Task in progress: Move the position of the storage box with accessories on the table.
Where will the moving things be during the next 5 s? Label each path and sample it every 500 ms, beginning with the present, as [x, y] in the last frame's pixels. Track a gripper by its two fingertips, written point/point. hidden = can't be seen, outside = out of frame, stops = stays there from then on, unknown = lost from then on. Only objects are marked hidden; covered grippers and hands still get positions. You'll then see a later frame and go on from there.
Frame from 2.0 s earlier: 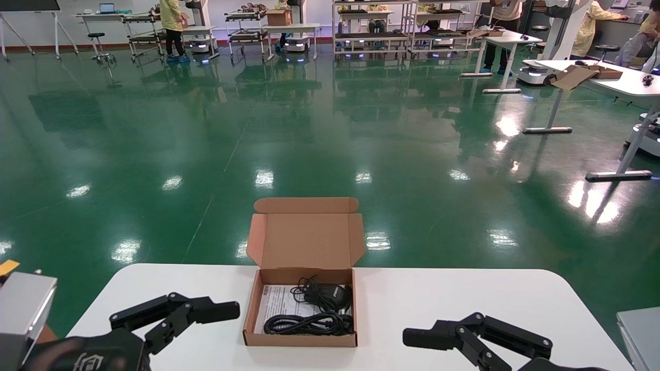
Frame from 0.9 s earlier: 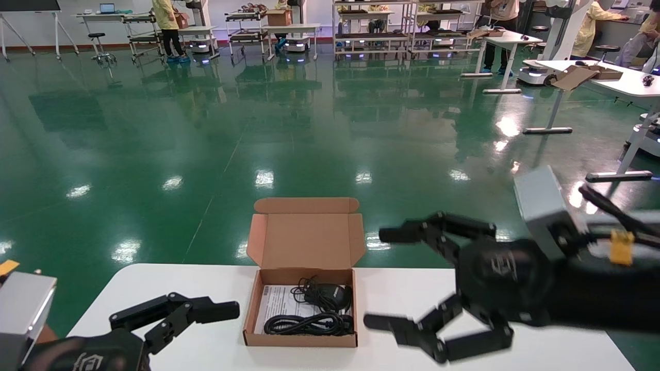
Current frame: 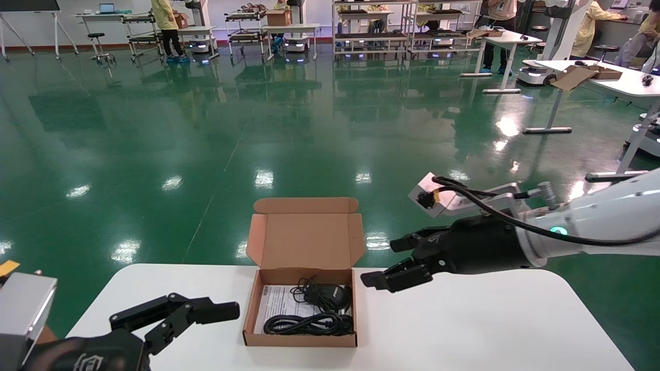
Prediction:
open cardboard box with accessories: [304, 273] [304, 273] [304, 273] [304, 273] [304, 273] [304, 273] [304, 273] [304, 273] [299, 280] [297, 286] [321, 269]
robot's right gripper: [366, 279]/[387, 250] [373, 268]/[399, 250] [364, 276]/[393, 269] [349, 298]/[379, 290] [343, 314]/[374, 306] [347, 323]/[378, 316] [347, 326]/[379, 320] [351, 324]/[377, 319] [357, 326]/[372, 324] [373, 323]/[377, 322] [396, 300]/[397, 299]

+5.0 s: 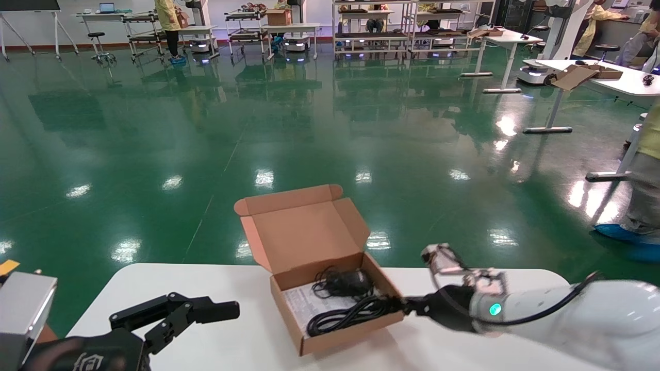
open cardboard box with accessories: [321, 269] [359, 213] [485, 170] [572, 210] [569, 256] [559, 286] [544, 286] stops
robot's right gripper: [396, 300]/[397, 299] [451, 250]/[453, 249] [572, 218]/[575, 218] outside outside outside [643, 343]/[646, 343] [634, 340]/[638, 340] [632, 334]/[644, 334] [626, 313]/[657, 313] [608, 292]/[649, 291]

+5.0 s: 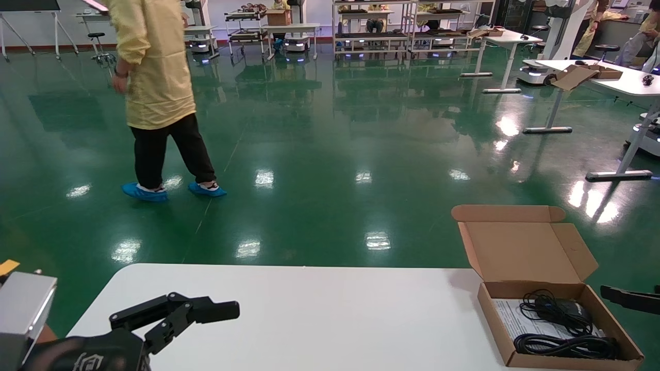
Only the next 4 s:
robot's right gripper: [608, 292]/[649, 291] [594, 266]/[627, 267] [562, 269]/[590, 264] [504, 282]/[524, 264] [461, 317]/[474, 279] outside/[434, 321] outside outside outside/[415, 370]

